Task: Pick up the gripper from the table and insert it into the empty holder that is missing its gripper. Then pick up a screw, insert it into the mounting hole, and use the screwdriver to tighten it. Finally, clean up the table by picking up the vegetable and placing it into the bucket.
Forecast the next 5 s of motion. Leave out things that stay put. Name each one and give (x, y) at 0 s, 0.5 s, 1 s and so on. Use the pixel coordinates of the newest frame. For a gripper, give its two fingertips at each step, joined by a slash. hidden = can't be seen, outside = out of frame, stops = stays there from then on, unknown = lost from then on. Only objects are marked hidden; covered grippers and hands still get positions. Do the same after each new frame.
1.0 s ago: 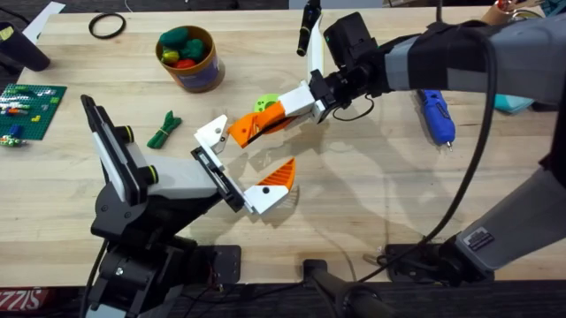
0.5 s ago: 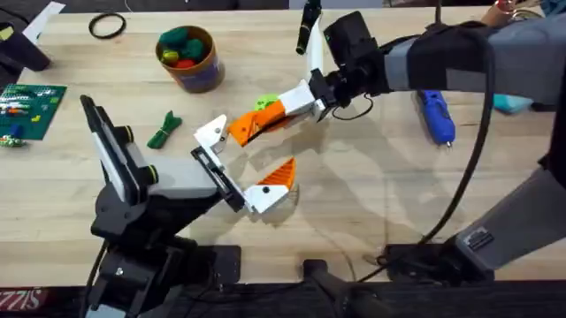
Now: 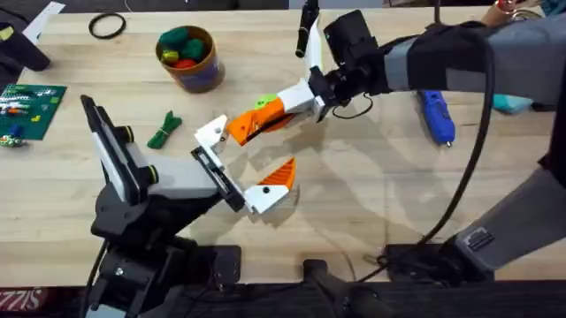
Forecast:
orange gripper finger: (247, 125) (244, 125) (239, 125) (234, 125) (228, 123) (228, 125) (230, 129) (231, 131) (233, 132) (245, 140) (265, 155)
left gripper: (226, 116)/(294, 157) (226, 116)/(294, 157) (223, 115)/(292, 154) (218, 114)/(289, 149) (212, 113)/(284, 143) (223, 115)/(284, 146) (244, 119)/(288, 153) (253, 120)/(288, 155) (256, 122)/(290, 158) (270, 134)/(298, 177) (292, 158)/(310, 212)
right gripper: (252, 121)/(258, 132) (249, 122)/(256, 133) (243, 121)/(250, 133) (237, 120)/(246, 133) (231, 120)/(240, 131) (225, 125)/(235, 134) (219, 133)/(231, 139) (217, 137)/(229, 140) (219, 136)/(232, 142) (226, 132)/(242, 145) (234, 126)/(257, 150)

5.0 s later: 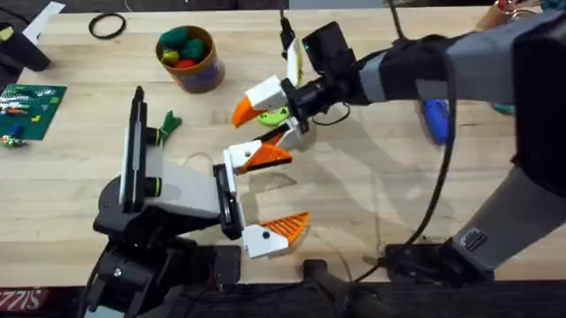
orange gripper finger: (265, 155) (250, 139) (241, 133) (237, 131) (241, 133) stops
left gripper: (292, 158)/(310, 212) (276, 133)/(303, 180) (265, 125)/(299, 166) (262, 122)/(297, 160) (264, 125)/(299, 165) (264, 125)/(298, 165) (262, 123)/(296, 162) (262, 123)/(296, 161) (263, 124)/(297, 162) stops
right gripper: (234, 126)/(257, 150) (266, 114)/(281, 135) (265, 119)/(272, 133) (250, 129)/(254, 136) (248, 129)/(253, 136) (247, 127)/(252, 135) (243, 127)/(249, 135) (244, 124)/(251, 133) (255, 110)/(262, 123) (267, 96)/(273, 112) (274, 87)/(279, 106)

